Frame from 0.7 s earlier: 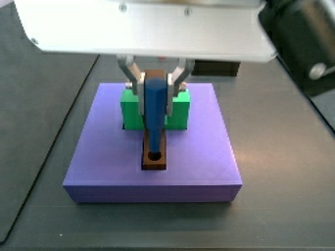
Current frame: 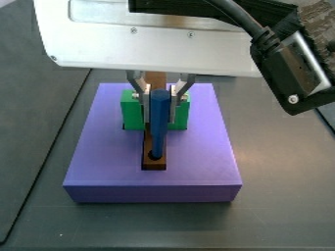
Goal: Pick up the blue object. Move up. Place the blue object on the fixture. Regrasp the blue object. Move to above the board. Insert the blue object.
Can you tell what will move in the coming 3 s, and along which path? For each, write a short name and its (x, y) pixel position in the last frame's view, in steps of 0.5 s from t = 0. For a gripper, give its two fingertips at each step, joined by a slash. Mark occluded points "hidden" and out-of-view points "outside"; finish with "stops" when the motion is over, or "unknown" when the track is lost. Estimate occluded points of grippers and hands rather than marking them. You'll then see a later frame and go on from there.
blue hexagonal peg: (159, 123) (157, 124) (156, 125) (154, 126) (152, 132) (154, 144) (157, 148)
gripper: (174, 117)/(144, 116) (172, 119)/(142, 117) (172, 119)/(141, 118) (169, 120)/(138, 119) (167, 127)/(137, 125) (168, 138)/(140, 136) (172, 141)/(144, 140)

